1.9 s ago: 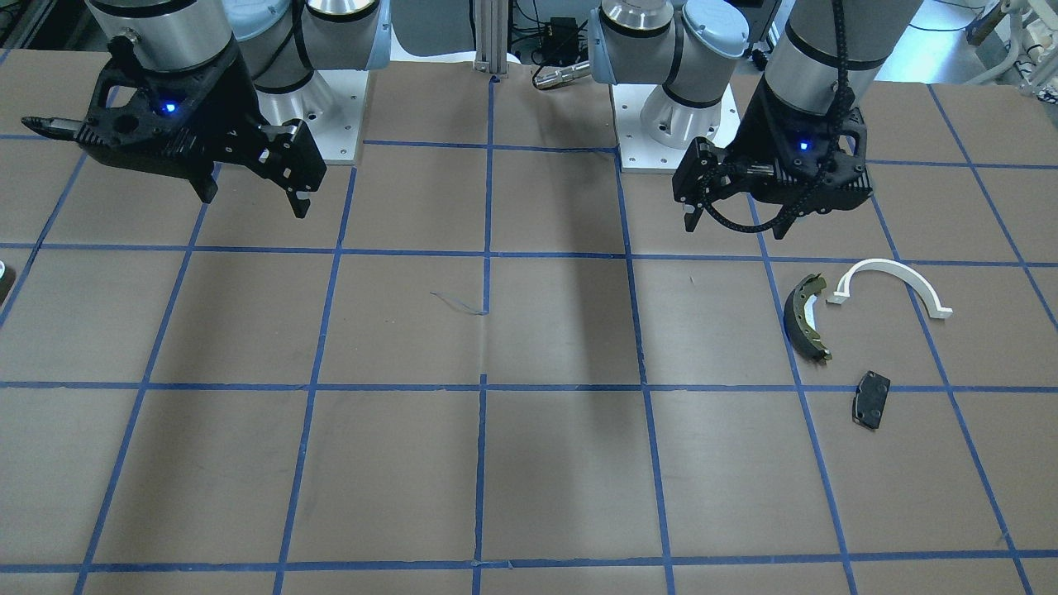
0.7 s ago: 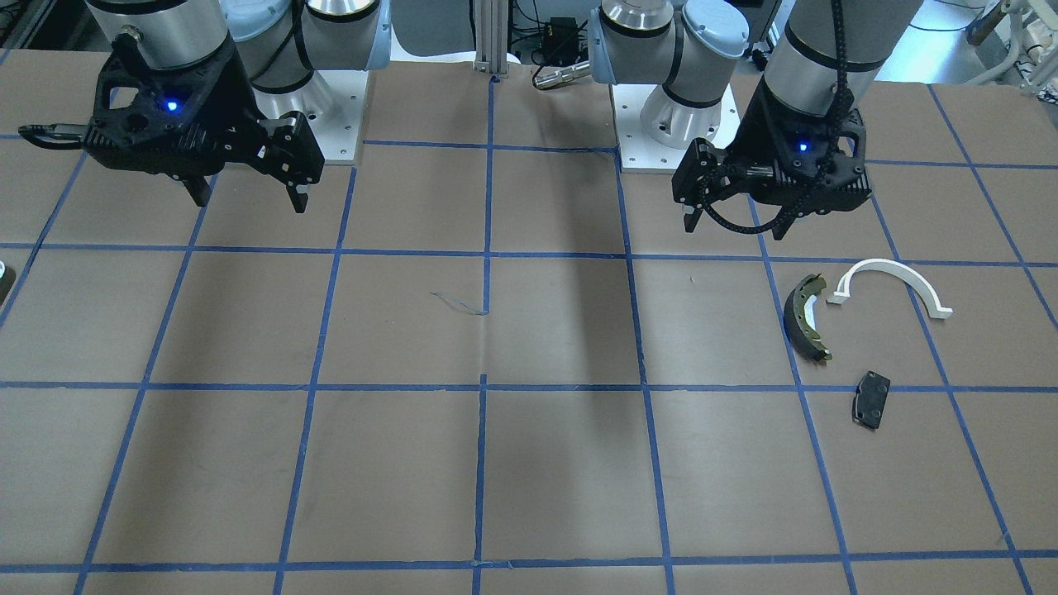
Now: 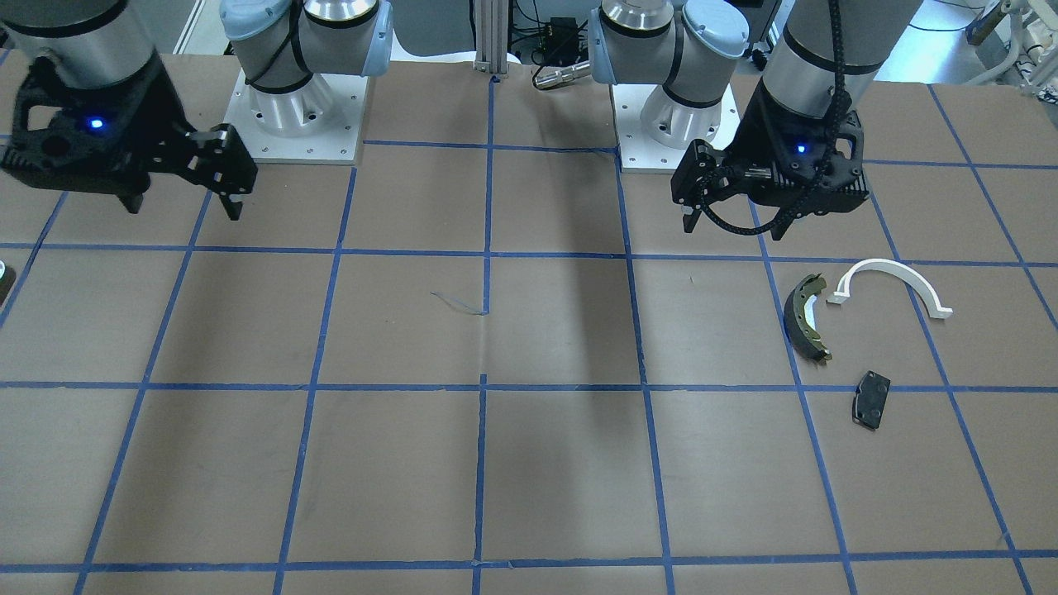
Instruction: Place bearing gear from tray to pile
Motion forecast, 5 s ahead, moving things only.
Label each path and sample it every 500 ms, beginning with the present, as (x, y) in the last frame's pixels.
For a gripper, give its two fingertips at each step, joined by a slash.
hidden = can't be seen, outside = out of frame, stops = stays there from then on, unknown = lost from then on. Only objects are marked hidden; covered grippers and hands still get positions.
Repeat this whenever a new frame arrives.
robot's right gripper: (228, 212)/(136, 206) (31, 212)/outside outside outside outside outside outside outside outside outside (80, 328)/(60, 327)

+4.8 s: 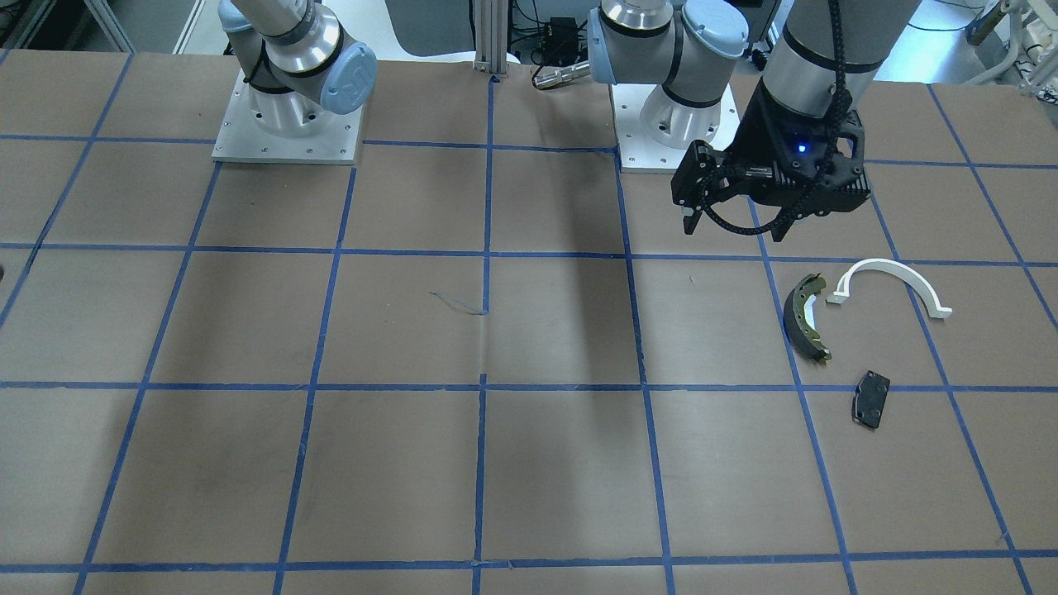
robot's left gripper: (769, 239)/(689, 232) (770, 239)/(690, 232) (771, 239)/(691, 232) (770, 239)/(691, 232) (769, 239)/(689, 232) (721, 258)/(644, 252) (595, 319)/(524, 311) (552, 360)/(488, 358) (546, 383)/(486, 383) (543, 385)/(488, 385) (537, 386)/(493, 386)
robot's right gripper: outside (247, 332)/(229, 330) (447, 356)/(431, 353) (497, 371)/(468, 366) (378, 365)/(313, 355) (129, 321)/(47, 328) outside outside outside outside outside

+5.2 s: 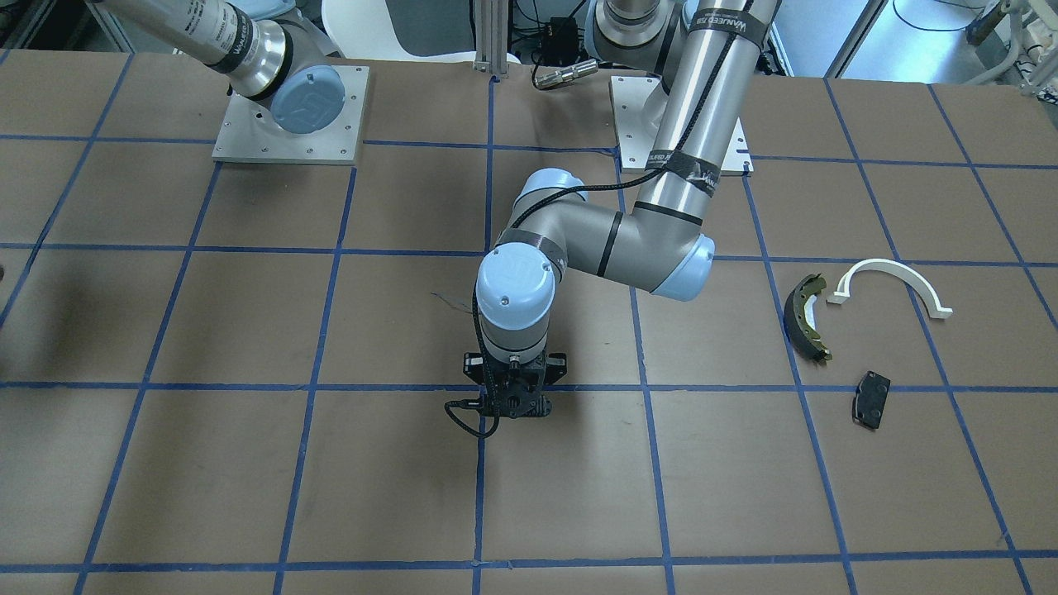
robot's left gripper: (534, 388)/(495, 388) (527, 391)/(512, 391) (655, 401)/(639, 400) (807, 390)/(791, 389) (850, 387)/(835, 384) (863, 393)/(825, 386) (868, 398)/(804, 384) (813, 383)/(747, 372) (654, 369)/(589, 366) (557, 374)/(496, 377) (527, 384)/(473, 389)
robot's right gripper: outside outside outside outside (248, 318)/(229, 319) (450, 353)/(434, 352) (501, 363)/(479, 362) (446, 359)/(383, 356) (337, 274)/(257, 267) (310, 207)/(222, 199) (310, 209)/(223, 204)

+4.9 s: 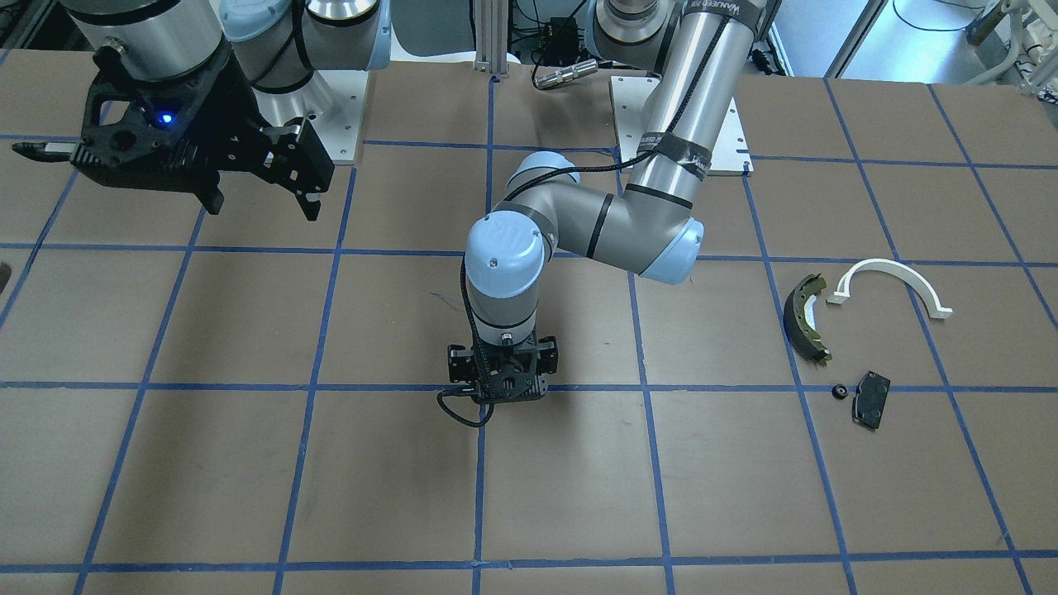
robot's left gripper: (528, 384)/(472, 389) (514, 390)/(483, 393) (508, 394)/(492, 395) (636, 405)/(620, 405) (800, 378)/(784, 377) (909, 348)/(894, 346) (913, 348)/(898, 345) (918, 351)/(877, 344) (887, 306)/(819, 295) (812, 244)/(733, 240) (803, 216)/(722, 218)

